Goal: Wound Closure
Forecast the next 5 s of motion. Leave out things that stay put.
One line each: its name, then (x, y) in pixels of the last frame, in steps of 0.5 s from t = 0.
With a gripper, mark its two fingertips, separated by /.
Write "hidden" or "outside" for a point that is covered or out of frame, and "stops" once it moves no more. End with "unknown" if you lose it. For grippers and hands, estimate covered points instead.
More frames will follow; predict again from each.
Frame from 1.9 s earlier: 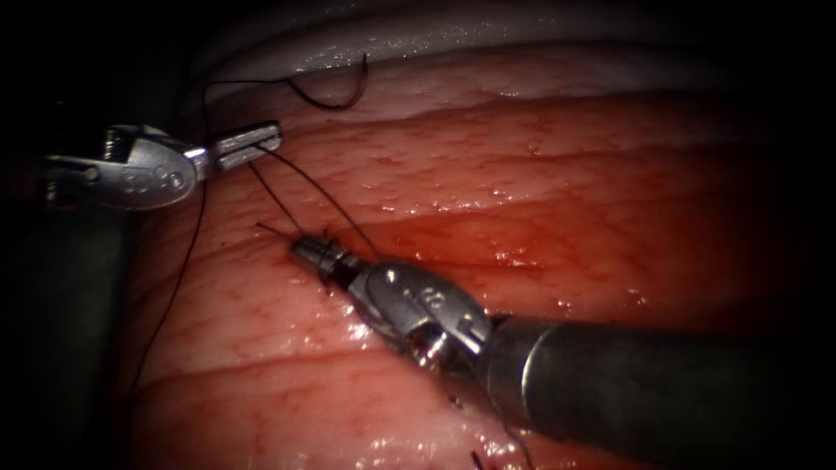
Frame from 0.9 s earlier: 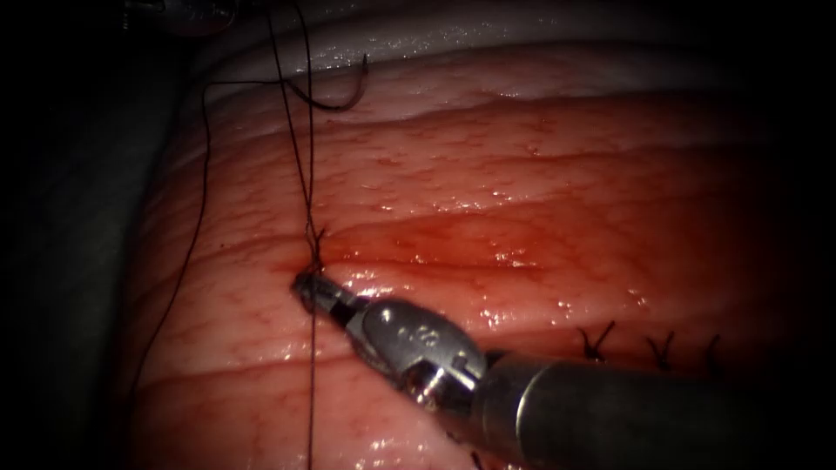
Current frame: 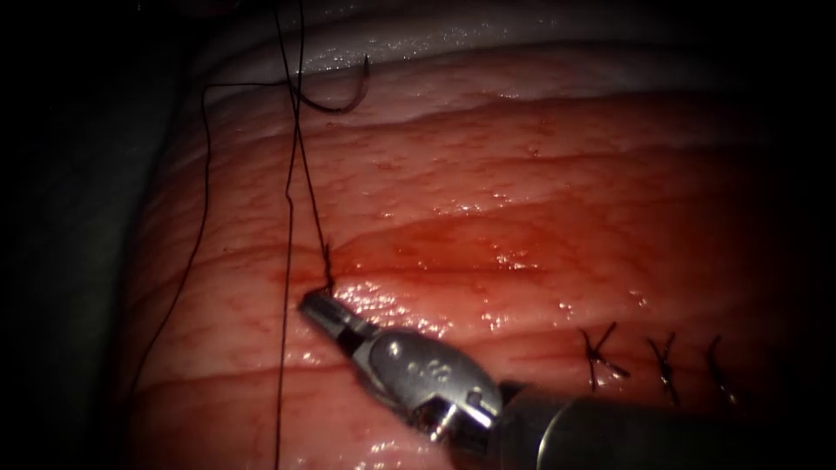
black suture thread: (294, 202) (294, 202) (291, 202) (298, 209) (318, 223) (313, 246) (290, 276) (276, 296) (273, 303) (282, 307) (321, 300)
left gripper: (300, 0)/(303, 0) (300, 0)/(303, 0) (300, 0)/(303, 0) (303, 0)/(306, 0) (292, 0)/(295, 0) (267, 69)/(270, 74) (233, 185)/(234, 197) (226, 264)/(226, 280) (260, 287)/(260, 303) (286, 305)/(286, 322) (291, 297)/(291, 313)
right gripper: (307, 295)/(299, 307) (300, 304)/(297, 319) (297, 298)/(293, 312) (286, 321)/(282, 334) (298, 305)/(285, 364) (325, 278)/(312, 338) (362, 244)/(355, 275) (340, 222)/(338, 236) (230, 221)/(229, 231) (157, 211)/(156, 220) (175, 189)/(176, 201)

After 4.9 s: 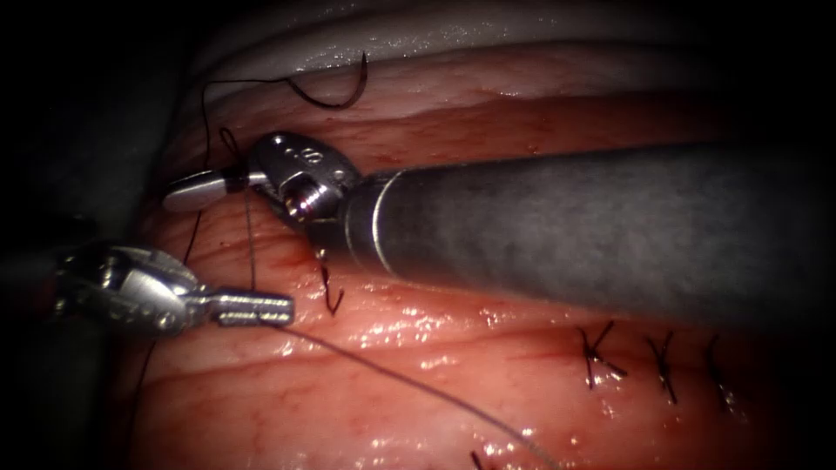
black suture thread: (313, 300) (350, 300) (335, 291) (325, 285) (327, 285) (343, 285) (355, 285) (361, 285) (367, 288) (365, 287) (344, 294)
left gripper: (293, 302)/(293, 319) (286, 278)/(285, 292) (271, 250)/(270, 264) (257, 230)/(257, 245) (260, 217)/(259, 231) (277, 205)/(276, 219) (289, 202)/(287, 216) (297, 206)/(296, 220) (304, 214)/(303, 228) (299, 233)/(297, 247) (286, 322)/(282, 332)
right gripper: (165, 192)/(165, 204) (217, 175)/(221, 189) (232, 179)/(238, 194) (246, 178)/(265, 215) (253, 176)/(292, 239) (281, 210)/(323, 265) (304, 243)/(343, 290) (312, 249)/(359, 305) (318, 275)/(370, 334) (316, 279)/(347, 314) (317, 246)/(326, 258)

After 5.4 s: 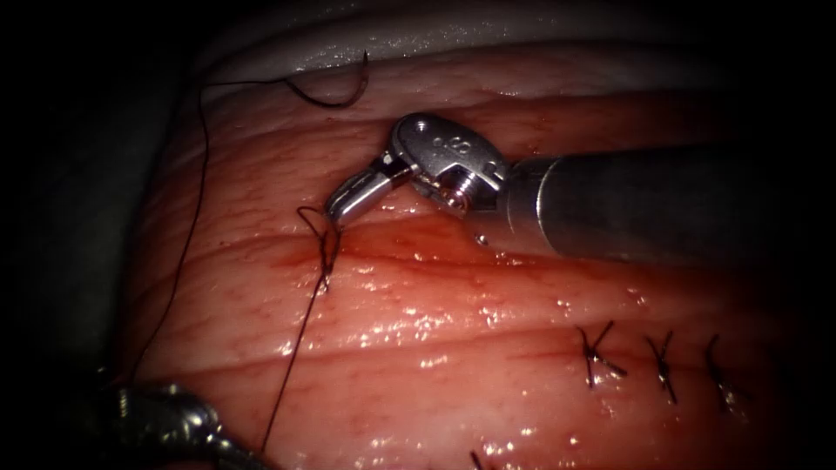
black suture thread: (308, 313) (320, 330) (327, 327) (341, 319) (356, 310) (372, 300) (375, 291) (378, 281) (380, 272) (369, 261) (376, 250)
left gripper: (274, 468)/(266, 468) outside outside outside outside (366, 228)/(359, 245) (332, 219)/(327, 235) (299, 210)/(295, 225) (265, 201)/(263, 215) (288, 203)/(288, 217) (278, 234)/(281, 247)
right gripper: (328, 208)/(336, 222) (307, 191)/(315, 203) (303, 176)/(310, 189) (289, 194)/(294, 206) (270, 219)/(273, 231) (252, 244)/(253, 256) (256, 218)/(256, 233) (259, 193)/(259, 210) (263, 167)/(261, 187) (255, 175)/(257, 208) (258, 179)/(258, 213)

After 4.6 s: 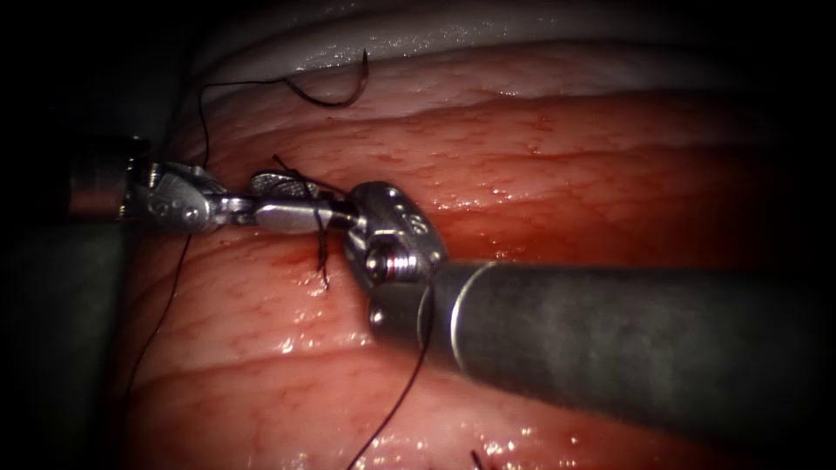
black suture thread: (366, 258) (379, 248) (379, 257) (380, 266) (366, 279) (391, 283) (400, 283) (402, 282) (405, 281) (391, 251) (371, 226)
left gripper: (293, 202)/(293, 217) (274, 242)/(278, 255) (266, 254)/(271, 268) (261, 258)/(267, 273) (276, 245)/(284, 258) (309, 244)/(317, 258) (309, 242)/(317, 256) (300, 239)/(307, 254) (291, 236)/(298, 251) (268, 145)/(274, 158) (258, 64)/(263, 76)
right gripper: (253, 178)/(256, 213) (259, 179)/(259, 213) (262, 185)/(259, 208) (265, 191)/(260, 208) (258, 191)/(248, 219) (301, 169)/(269, 210) (303, 167)/(274, 202) (293, 171)/(274, 195) (282, 175)/(273, 188) (296, 201)/(289, 211) (309, 230)/(302, 241)

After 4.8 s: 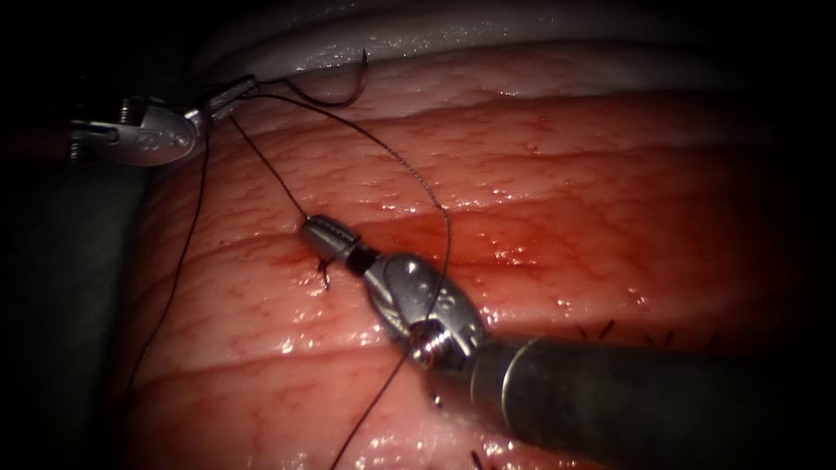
black suture thread: (381, 228) (355, 222) (328, 215) (328, 214) (346, 215) (360, 223) (363, 225) (366, 222) (369, 220) (377, 221) (423, 218)
left gripper: (252, 77)/(257, 89) (266, 45)/(270, 57) (279, 14)/(283, 25) (280, 13)/(284, 24) (272, 31)/(277, 43) (254, 33)/(259, 48) (244, 3)/(249, 21) (260, 1)/(265, 14) (275, 0)/(280, 7) (292, 0)/(297, 8) (325, 0)/(330, 5)
right gripper: (308, 219)/(302, 230) (309, 247)/(303, 259) (309, 274)/(305, 287) (322, 275)/(310, 313) (342, 260)/(317, 337) (369, 229)/(339, 303) (344, 172)/(308, 235) (313, 174)/(277, 234) (283, 176)/(247, 234) (271, 187)/(237, 241) (337, 180)/(318, 222)

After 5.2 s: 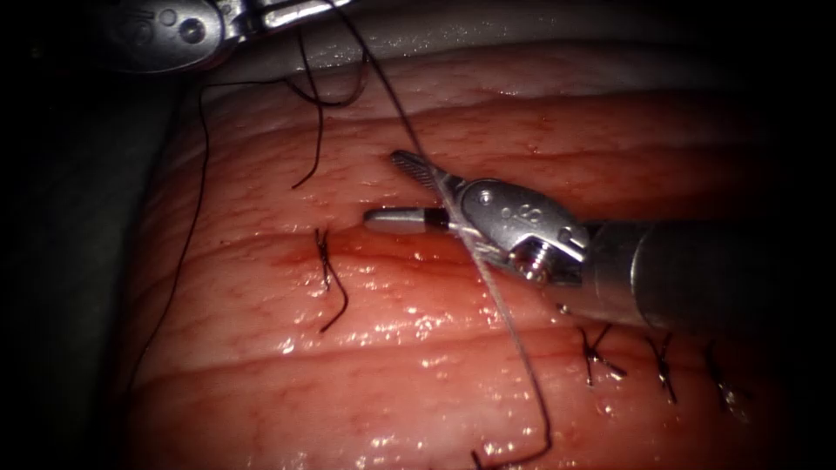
black suture thread: (452, 215) (594, 248) (616, 268) (638, 287) (660, 307) stops
left gripper: (345, 0)/(350, 1) (525, 0)/(530, 0) (565, 36)/(566, 73) (604, 71)/(601, 146) (644, 107)/(636, 219) (506, 180)/(500, 274) (367, 252)/(364, 329) (362, 271)/(360, 323) (356, 289)/(355, 317) (334, 288)/(334, 301) (306, 270)/(306, 282)
right gripper: (392, 155)/(364, 218) (617, 129)/(585, 191) (668, 106)/(637, 157) (719, 82)/(689, 123) (771, 59)/(741, 89) (688, 67)/(649, 111) (605, 76)/(558, 133) (592, 85)/(545, 141) (579, 94)/(533, 149) (528, 119)/(490, 182) (464, 149)/(436, 223)

